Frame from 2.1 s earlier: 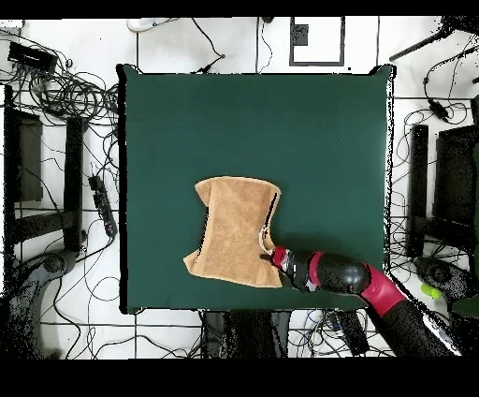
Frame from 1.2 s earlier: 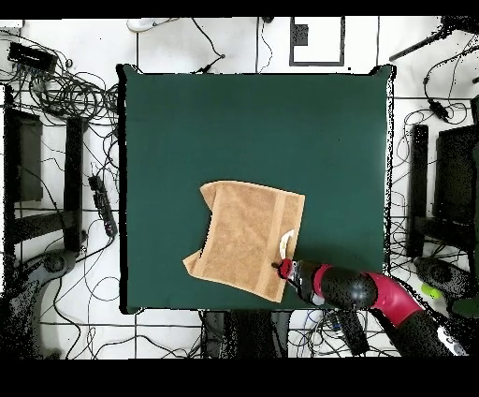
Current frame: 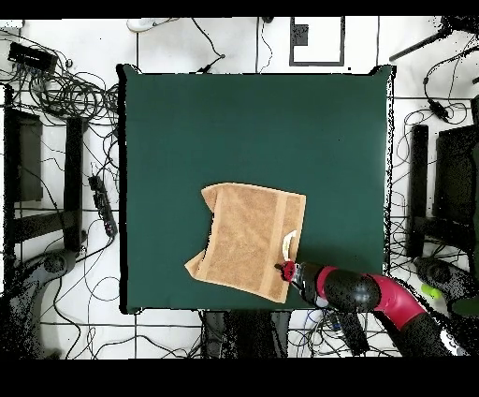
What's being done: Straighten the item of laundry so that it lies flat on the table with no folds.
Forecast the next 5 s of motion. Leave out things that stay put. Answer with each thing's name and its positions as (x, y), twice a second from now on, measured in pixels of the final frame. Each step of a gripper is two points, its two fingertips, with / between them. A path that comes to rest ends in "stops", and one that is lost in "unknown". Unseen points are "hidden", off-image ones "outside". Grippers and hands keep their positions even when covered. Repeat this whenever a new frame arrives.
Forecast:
tan towel: (251, 240) (252, 242) (257, 244) (260, 245) (264, 243) stops
gripper: (279, 265)/(279, 265) (279, 267)/(279, 267) (287, 267)/(287, 267) (293, 266)/(293, 266) (299, 262)/(299, 262) (299, 262)/(299, 262) (300, 262)/(300, 262) (293, 261)/(303, 262) (298, 261)/(308, 261) (323, 251)/(335, 249) (336, 237)/(351, 235)

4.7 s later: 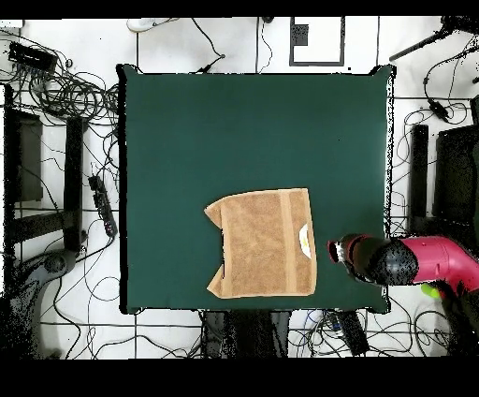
gripper: (334, 244)/(348, 241) (328, 230)/(343, 227) (294, 233)/(308, 229) (259, 243)/(273, 243) (271, 251)/(284, 252) (277, 257)/(290, 259) (256, 261)/(268, 265) (225, 241)/(237, 246) (216, 220)/(228, 225) stops

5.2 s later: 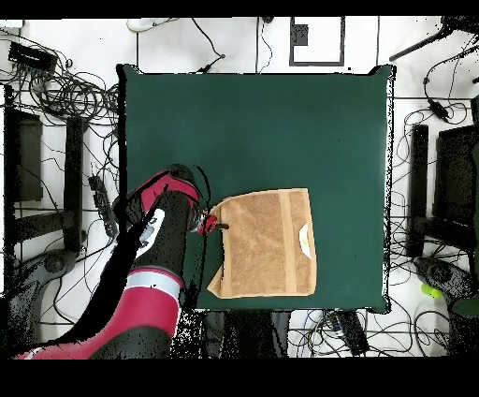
tan towel: (264, 243) (264, 243) (259, 242) (248, 231) stops
gripper: (218, 218)/(227, 225) (214, 213)/(223, 221) (207, 196)/(216, 206) (198, 175)/(207, 186) (186, 165)/(194, 177) (184, 167)/(192, 178) (205, 193)/(214, 203) (228, 195)/(237, 205) (266, 190)/(276, 200) (278, 202)/(289, 211) (283, 218)/(293, 228)

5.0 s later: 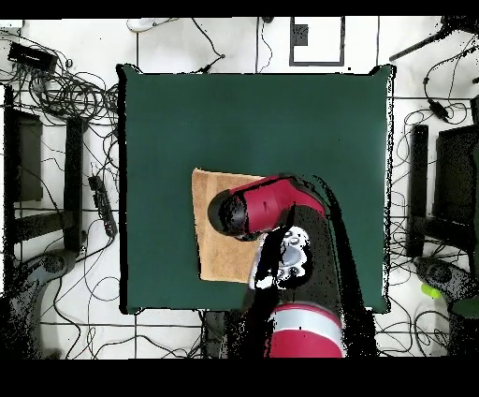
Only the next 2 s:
gripper: (283, 215)/(293, 225) (280, 220)/(290, 230) (264, 209)/(274, 219) (255, 211)/(266, 219) (260, 218)/(272, 224)

